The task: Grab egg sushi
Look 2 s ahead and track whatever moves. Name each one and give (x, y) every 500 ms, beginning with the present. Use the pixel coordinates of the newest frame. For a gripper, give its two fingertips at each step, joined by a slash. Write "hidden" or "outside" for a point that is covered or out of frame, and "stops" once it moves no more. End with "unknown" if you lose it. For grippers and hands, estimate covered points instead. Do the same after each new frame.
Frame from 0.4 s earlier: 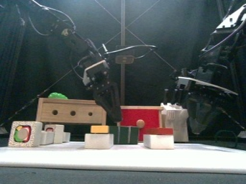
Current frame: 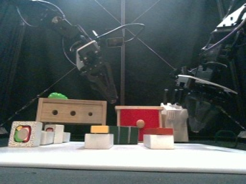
left gripper: (112, 103)/(115, 100) (103, 102)/(107, 94) (92, 117)/(104, 112) (88, 129)/(111, 126) (86, 136)/(115, 135)
right gripper: (196, 133)/(194, 131) (194, 131)/(192, 130) (193, 130)/(191, 129) stops

